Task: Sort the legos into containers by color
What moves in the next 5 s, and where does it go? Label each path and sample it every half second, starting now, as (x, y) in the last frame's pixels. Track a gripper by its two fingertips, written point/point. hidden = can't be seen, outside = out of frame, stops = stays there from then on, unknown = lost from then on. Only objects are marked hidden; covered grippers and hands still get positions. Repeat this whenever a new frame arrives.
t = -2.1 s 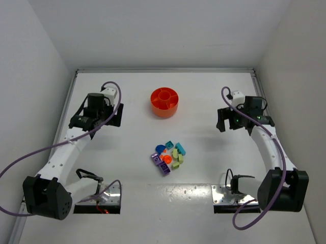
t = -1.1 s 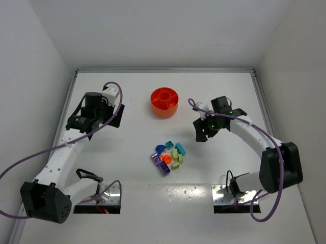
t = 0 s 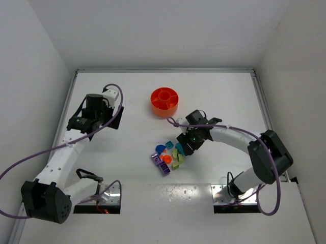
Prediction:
long teal brick: (180, 149) (180, 149) (179, 150) (178, 148) (176, 143) (173, 132) (168, 111) (169, 99) (171, 99) (172, 107) (171, 107)
robot's right gripper: (185, 154)/(191, 148) (181, 155)/(187, 149) (183, 157)/(188, 152) (182, 152)/(186, 148) (181, 149)/(183, 148) (178, 139)/(180, 137) (173, 113)/(174, 111) (174, 101)/(176, 99) (180, 103)/(181, 101) (177, 111)/(178, 110) (178, 115)/(179, 114)

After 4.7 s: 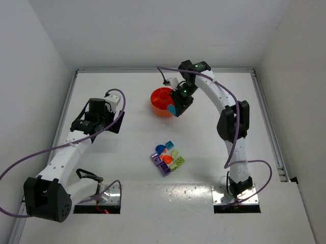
long teal brick: (172, 110) (171, 105) (171, 101) (173, 101) (173, 103) (173, 106) (171, 105) (172, 103) stops
robot's left gripper: (101, 119)/(118, 125) (102, 119)/(119, 126) (98, 118)/(116, 124) (98, 120)/(116, 125) (96, 120)/(115, 125) stops
robot's right gripper: (178, 116)/(180, 114) (176, 111)/(178, 111) (172, 106)/(174, 106) (175, 106)/(176, 107) (174, 106)/(175, 108) (174, 109)/(175, 111) (173, 106)/(174, 108) (171, 100)/(174, 106) (187, 125)/(193, 121) (178, 140)/(186, 132) (171, 148)/(179, 139)

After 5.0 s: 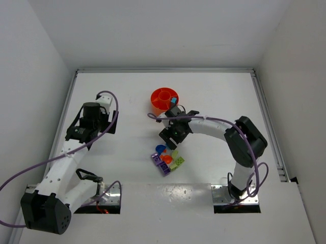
small square teal brick: (169, 145) (170, 145) (171, 146) hidden (172, 103) (172, 104) hidden hidden (171, 108) stops
robot's right gripper: (171, 148)/(179, 139) (166, 148)/(174, 139) (169, 146)/(172, 143) (163, 109)/(166, 105) (171, 100)/(175, 98) (170, 102)/(174, 99) (170, 103)/(174, 100) (169, 105)/(177, 100) (170, 105)/(175, 101) (175, 160)/(178, 152) (166, 178)/(170, 167)

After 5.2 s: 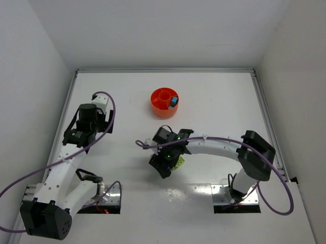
dark purple brick: hidden (164, 168) (160, 148) (155, 128) (161, 106) (160, 100) (160, 104) stops
robot's left gripper: (90, 119)/(109, 123) (90, 119)/(109, 122) (90, 119)/(109, 122) (91, 119)/(110, 123) (94, 120)/(112, 125) (95, 120)/(113, 125) (95, 120)/(113, 126) (95, 120)/(113, 126) (95, 120)/(113, 126) (117, 121)/(127, 135) (152, 150)/(147, 166)
robot's right gripper: (163, 177)/(168, 165) (160, 171)/(169, 160) (163, 172)/(166, 168) (158, 145)/(161, 140) (163, 107)/(166, 103) (162, 100)/(165, 95) (163, 106)/(164, 102) (163, 106)/(165, 102) (162, 106)/(165, 99) (174, 102)/(179, 96) (191, 108)/(196, 105)

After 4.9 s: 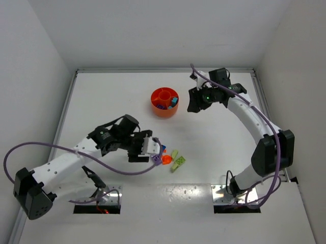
light purple brick: (156, 159) hidden hidden hidden hidden hidden hidden (157, 92) (160, 91) (161, 92) (161, 96)
robot's left gripper: (149, 143)/(146, 159) (157, 159)/(148, 170) (166, 157)/(156, 165) (164, 159)/(154, 165) (163, 158)/(155, 163) (160, 158)/(155, 162) (171, 138)/(169, 144) (157, 96)/(161, 100) (160, 90)/(164, 92) (160, 92)/(165, 94) (160, 95)/(164, 97)
robot's right gripper: (188, 110)/(194, 106) (198, 97)/(204, 95) (201, 95)/(207, 93) (204, 95)/(209, 94) (205, 95)/(210, 94) (204, 95)/(210, 94) (204, 95)/(209, 94) (202, 97)/(208, 96) stops

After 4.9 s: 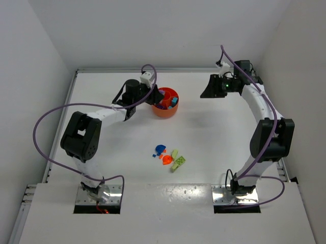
light purple brick: (161, 94) (160, 103) (159, 106) (159, 106) (159, 106) (159, 106) (160, 107) (163, 109) stops
robot's left gripper: (160, 94)/(164, 96) (158, 94)/(166, 98) (155, 87)/(163, 91) (136, 74)/(146, 78) (144, 87)/(155, 93) (144, 92)/(155, 99) (144, 93)/(155, 100) (145, 99)/(154, 107) (150, 100)/(158, 109) (151, 93)/(154, 99) (149, 93)/(152, 100)

